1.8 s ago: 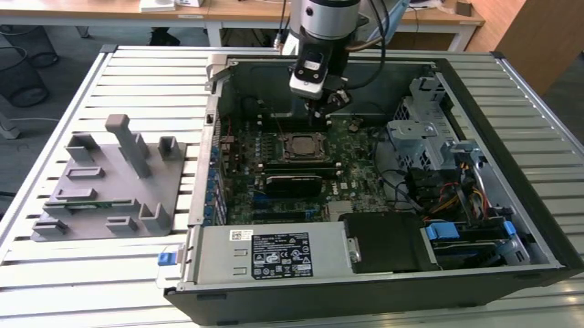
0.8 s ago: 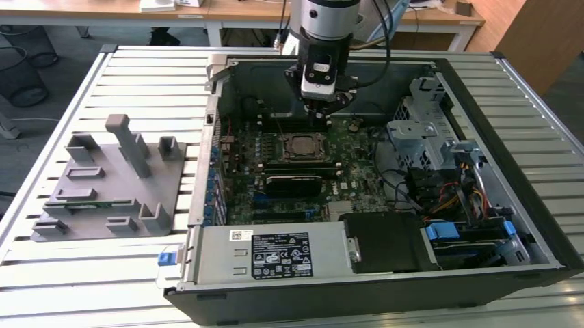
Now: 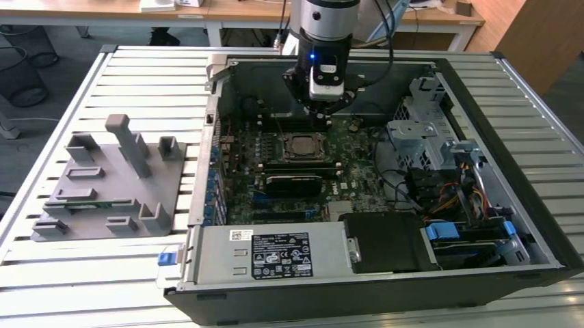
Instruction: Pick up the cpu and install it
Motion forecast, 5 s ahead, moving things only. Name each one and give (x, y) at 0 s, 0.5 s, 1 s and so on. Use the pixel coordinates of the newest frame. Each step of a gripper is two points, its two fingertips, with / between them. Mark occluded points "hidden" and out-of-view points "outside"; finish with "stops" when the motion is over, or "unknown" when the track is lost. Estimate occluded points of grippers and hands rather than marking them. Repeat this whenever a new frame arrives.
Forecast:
gripper: (313, 134)/(312, 134) (313, 134)/(312, 134) (311, 134)/(311, 134) (311, 135)/(311, 135) (311, 135)/(311, 135) (311, 135)/(311, 135) (312, 135)/(311, 135) (312, 135)/(311, 135) (311, 132)/(311, 132) (305, 133)/(305, 133) (298, 134)/(298, 134)

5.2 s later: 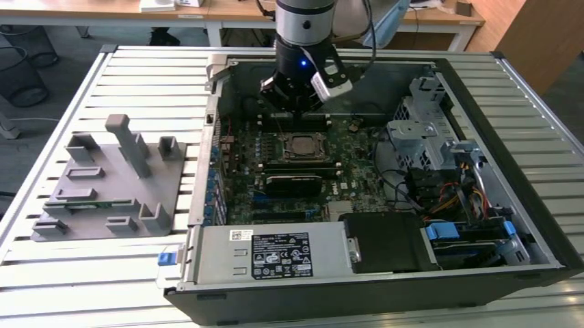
gripper: (295, 134)/(294, 134) (288, 135)/(288, 135) (283, 135)/(283, 135) (277, 136)/(277, 136) (271, 136)/(271, 136) (269, 134)/(269, 134) (268, 131)/(267, 131) (267, 128)/(266, 128) (266, 126)/(266, 126) (267, 124)/(267, 124) (271, 124)/(271, 124)

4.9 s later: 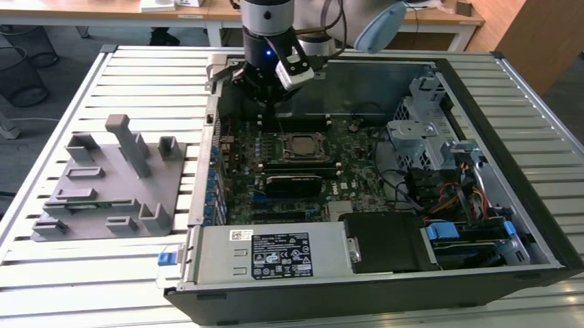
metal CPU socket lever: (280, 126) (283, 125) (288, 125) (296, 126) stops
gripper: (270, 124)/(270, 124) (276, 124)/(276, 124) (285, 124)/(284, 124) (287, 124)/(286, 124) (287, 122)/(286, 122) (287, 122)/(286, 122) (287, 123)/(286, 123) (290, 125)/(289, 125) (291, 127)/(290, 127) (294, 128)/(293, 128) (295, 129)/(295, 129)

